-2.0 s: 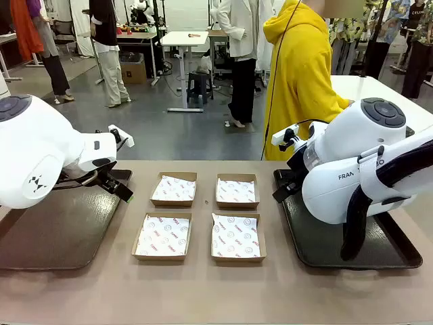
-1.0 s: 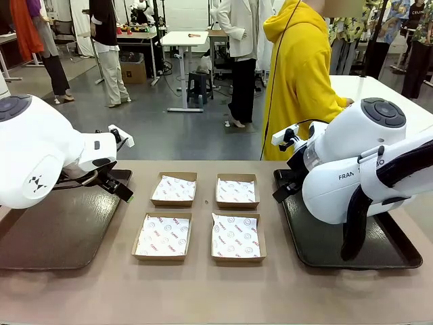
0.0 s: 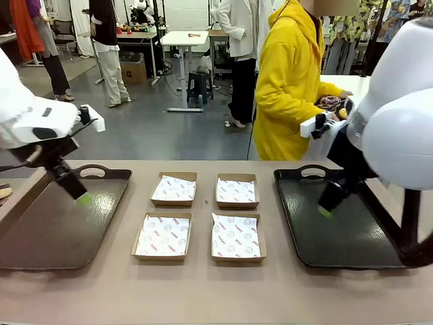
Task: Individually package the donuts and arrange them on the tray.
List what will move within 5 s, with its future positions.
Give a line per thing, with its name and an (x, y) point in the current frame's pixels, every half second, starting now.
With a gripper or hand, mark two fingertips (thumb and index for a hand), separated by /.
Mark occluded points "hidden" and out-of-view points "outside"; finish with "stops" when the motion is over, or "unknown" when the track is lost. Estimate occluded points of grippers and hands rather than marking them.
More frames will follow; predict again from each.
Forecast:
red glazed donut: hidden (335, 107) (290, 108) (252, 110) (241, 117) (230, 124) (221, 130) (220, 133) (219, 137) (223, 133) (228, 129)
yellow sprinkled donut: (348, 113) (320, 112) (269, 110) (227, 109) (213, 116) (199, 123) (188, 129) (186, 133) (185, 137) (191, 133) (196, 129)
chocolate donut with colorful sprinkles: (327, 106) (302, 106) (259, 103) (228, 101) (216, 107) (204, 112) (194, 117) (190, 120) (187, 123) (193, 120) (198, 117)
chocolate donut with white sprinkles: (332, 101) (315, 102) (279, 101) (251, 102) (242, 107) (233, 113) (225, 118) (221, 120) (217, 123) (222, 119) (227, 116)
small black serving tray: (343, 112) (320, 113) (277, 111) (240, 111) (228, 118) (216, 125) (206, 131) (204, 134) (202, 137) (208, 133) (213, 129)
hand on the left: (338, 118)/(334, 123) (301, 118)/(294, 123) (246, 111)/(241, 116) (204, 108)/(200, 110) (188, 115)/(183, 117) (172, 121)/(166, 123) (159, 128)/(152, 130) (156, 133)/(150, 135) (153, 137)/(147, 139) (160, 133)/(155, 135) (167, 129)/(162, 131)
hand on the right: (350, 99)/(355, 101) (342, 102)/(347, 105) (307, 107)/(312, 109) (275, 112)/(281, 114) (269, 118)/(274, 121) (262, 124)/(268, 128) (256, 130)/(262, 134) (254, 132)/(260, 136) (252, 133)/(258, 138) (255, 130)/(261, 135) (259, 128)/(265, 132)
robot's left gripper: (87, 200)/(69, 179) (77, 203)/(60, 181) (77, 178)/(68, 173) (21, 135)/(41, 165) (4, 158)/(18, 193) outside/(8, 197) stops
robot's right gripper: (349, 191)/(324, 212) (359, 196)/(334, 218) (358, 192)/(333, 194) (376, 194)/(369, 172) (411, 213)/(416, 191) (430, 201)/outside (430, 205)/outside (430, 204)/outside (430, 204)/outside (430, 204)/outside (388, 191)/(388, 170)

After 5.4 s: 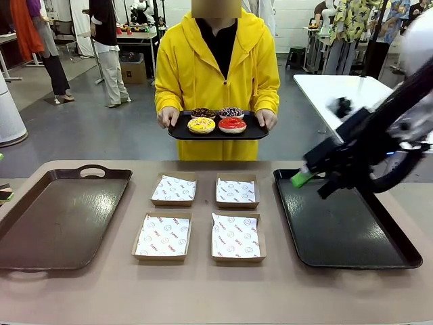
paper-lined cardboard box: (238, 238) (238, 238) (238, 238) (238, 238) (238, 238) (238, 238) (238, 238) (238, 238) (239, 239) (239, 239) (236, 219)
robot's right gripper: (323, 195)/(299, 183) (299, 205)/(268, 203) (298, 205)/(266, 203) (298, 205)/(266, 203) (292, 217)/(260, 218) (281, 226)/(248, 224) (278, 235)/(250, 234) (272, 236)/(252, 236) (264, 237)/(261, 237) (262, 237)/(262, 237) (262, 213)/(262, 213)

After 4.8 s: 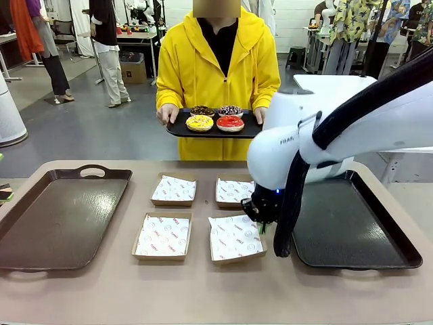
paper-lined cardboard box: (237, 238) (235, 191) (241, 144) (245, 139) (243, 138) (244, 138) (244, 138) (244, 140) (244, 140) (255, 140) (280, 156)
red glazed donut: (230, 123) (229, 125) (227, 125) (226, 124) (225, 125) (224, 115) (225, 99) (236, 126) (240, 138) (251, 138) (276, 155)
yellow sprinkled donut: (199, 123) (198, 124) (197, 125) (196, 124) (196, 125) (196, 126) (198, 126) (199, 128) (196, 129) (187, 131) (185, 131)
chocolate donut with colorful sprinkles: (202, 112) (200, 112) (199, 113) (198, 112) (198, 112) hidden (199, 114) (198, 117) (196, 118) (188, 119) (187, 119)
chocolate donut with white sprinkles: (230, 112) (229, 113) (228, 113) (227, 112) (227, 112) (227, 112) (227, 112) hidden (223, 116) (216, 117) (216, 118)
small black serving tray: (216, 123) (214, 125) (214, 125) (212, 124) (212, 125) (213, 125) (215, 125) (215, 127) (213, 128) (204, 130) (203, 130)
hand on the left: (172, 123)/(166, 125) (170, 123)/(165, 125) (170, 124)/(164, 126) (182, 115)/(183, 118) (211, 117)/(222, 117) (214, 118)/(226, 119) (210, 105)/(223, 107) (219, 131)/(231, 135) (186, 129)/(184, 140) (157, 126)/(149, 134) (156, 130)/(151, 134)
hand on the right: (260, 123)/(265, 127) outside outside (255, 121)/(261, 125) (255, 120)/(260, 125) (255, 120)/(260, 125) (255, 119)/(260, 125) outside (252, 120)/(258, 125) (246, 124)/(252, 127) (246, 126)/(253, 129)
robot's left gripper: outside/(10, 198) outside/(10, 198) outside/(10, 198) outside/(10, 198) outside/(10, 198) outside/(10, 198) outside/(10, 198) outside/(10, 198) outside/(10, 198) (4, 163)/(13, 198) (66, 156)/(53, 186)
robot's right gripper: (261, 230)/(261, 230) (263, 179)/(262, 179) (266, 139)/(265, 139) (268, 134)/(267, 134) (267, 133)/(267, 133) (267, 133)/(267, 133) (267, 133)/(267, 133) (267, 133)/(267, 133) (267, 133)/(267, 133) (271, 132)/(271, 132) (331, 153)/(331, 153)

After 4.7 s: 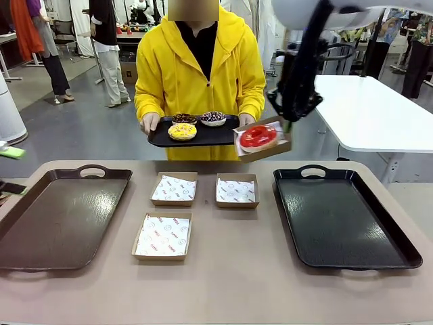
paper-lined cardboard box: (262, 139) (293, 167) (324, 194) (331, 199) (331, 198) (332, 207) (332, 217) (329, 223) (325, 229) stops
red glazed donut: (258, 138) (288, 167) (318, 196) (324, 202) (324, 201) (325, 208) (325, 218) (322, 224) (319, 230) stops
yellow sprinkled donut: (182, 132) (188, 131) (194, 130) (197, 127) (200, 124) (202, 123) (203, 123) (205, 123) stops
chocolate donut with colorful sprinkles: (184, 120) (189, 119) (194, 119) (198, 117) (201, 114) (203, 113) (204, 113) (206, 113) stops
chocolate donut with white sprinkles: (212, 118) (218, 118) (224, 117) (227, 116) (229, 113) (231, 113) (232, 112) (234, 113) stops
small black serving tray: (199, 131) (205, 130) (211, 129) (215, 127) (217, 124) (219, 123) (220, 123) (222, 123) (224, 124) stops
hand on the left: (153, 130)/(148, 134) (158, 129)/(153, 134) (163, 129)/(159, 134) (167, 126)/(163, 131) (170, 123)/(166, 127) (173, 122)/(168, 126) (174, 121)/(170, 125) (176, 121)/(172, 126) stops
hand on the right: (242, 126)/(249, 129) (248, 127)/(255, 129) (254, 127)/(261, 129) (257, 126)/(264, 128) (259, 125)/(266, 127) (260, 124)/(267, 126) (261, 124)/(268, 126) (262, 125)/(270, 126) (264, 126)/(272, 127) stops
robot's left gripper: (23, 158)/(25, 192) (91, 166)/(69, 190) (120, 199)/(86, 208) (144, 218)/(109, 222) (157, 222)/(122, 224) (156, 220)/(121, 222) (152, 224)/(117, 227) (155, 237)/(121, 239) (158, 236)/(124, 237) (160, 235)/(126, 236) (153, 238)/(134, 238)
robot's right gripper: (289, 132)/(289, 132) (353, 171)/(353, 171) (356, 190)/(356, 190) (356, 194)/(356, 194) (356, 193)/(356, 193) (356, 193)/(356, 193) (357, 206)/(356, 206) (356, 219)/(356, 219) (350, 223)/(350, 223) (347, 224)/(347, 224) (361, 223)/(333, 220)

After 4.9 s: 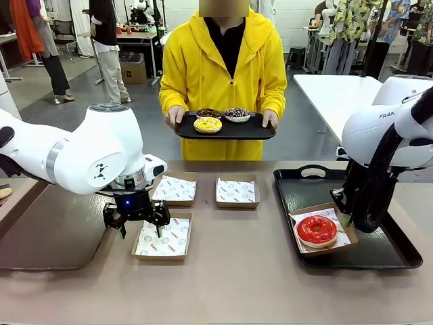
paper-lined cardboard box: (163, 237) (163, 237) (165, 221) (167, 205) (170, 185) (173, 172) (175, 165) (177, 160) stops
yellow sprinkled donut: (208, 125) (207, 126) (206, 125) (206, 125) (205, 124) (204, 124) (204, 125) (204, 122) (199, 117) (181, 158) (181, 162)
hand on the left: (178, 123)/(174, 127) (178, 123)/(173, 128) (177, 123)/(172, 127) (176, 122)/(172, 127) (176, 122)/(171, 127) (182, 124)/(181, 129) (188, 128)/(194, 132) (193, 127)/(204, 130) (186, 122)/(196, 123) (166, 160)/(175, 161) (170, 140)/(176, 143)
robot's left gripper: (155, 238)/(132, 239) (154, 238)/(135, 238) (146, 238)/(143, 238) (143, 232)/(143, 232) (145, 184)/(145, 184) (149, 163)/(149, 163) (154, 156)/(153, 156) stops
robot's right gripper: (356, 224)/(338, 222) (362, 223)/(331, 219) (365, 222)/(331, 218) (369, 218)/(336, 208) outside/(426, 178) outside outside stops

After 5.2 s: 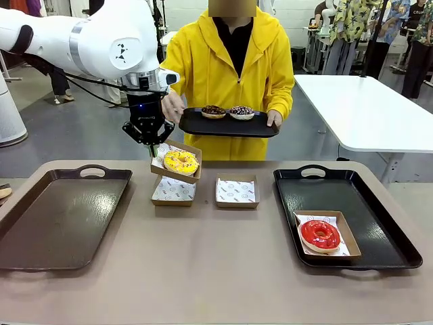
paper-lined cardboard box: (177, 161) (177, 161) (152, 155) (114, 170) (82, 186) (70, 193) (70, 193) (62, 203) (55, 216) stops
yellow sprinkled donut: (181, 162) (181, 162) (157, 157) (120, 173) (90, 190) (79, 196) (79, 197) (70, 207) (63, 219) stops
chocolate donut with colorful sprinkles: (213, 112) (200, 113) (194, 116) (197, 115) (201, 113) (205, 112) stops
chocolate donut with white sprinkles: (242, 112) (229, 114) (223, 116) (226, 115) (230, 113) (234, 112) stops
small black serving tray: (229, 123) (216, 124) (210, 127) (213, 125) (217, 123) (221, 123) stops
hand on the left: (181, 113)/(178, 123) (168, 118)/(166, 123) (162, 123)/(159, 129) (165, 122)/(162, 127) (169, 120)/(166, 126) (173, 118)/(170, 124) stops
hand on the right: (269, 126)/(277, 128) (256, 127)/(265, 129) (251, 128)/(259, 130) (254, 127)/(262, 129) (258, 125)/(266, 127) (262, 125)/(270, 127) (264, 126)/(272, 128) (263, 125)/(271, 127) outside outside outside
robot's left gripper: (155, 155)/(154, 155) (155, 155)/(155, 155) (129, 149)/(129, 149) (68, 173)/(68, 173) (39, 190)/(39, 190) (42, 188)/(41, 188) (42, 189)/(42, 189) (37, 199)/(37, 199) (30, 210)/(30, 209) stops
robot's right gripper: outside outside outside/(421, 132) (355, 144)/(330, 124) (324, 160)/(297, 146) (325, 160)/(298, 146) (324, 159)/(297, 146) (293, 156)/(265, 149) (278, 170)/(250, 167) (270, 181)/(243, 179) (271, 181)/(243, 179)

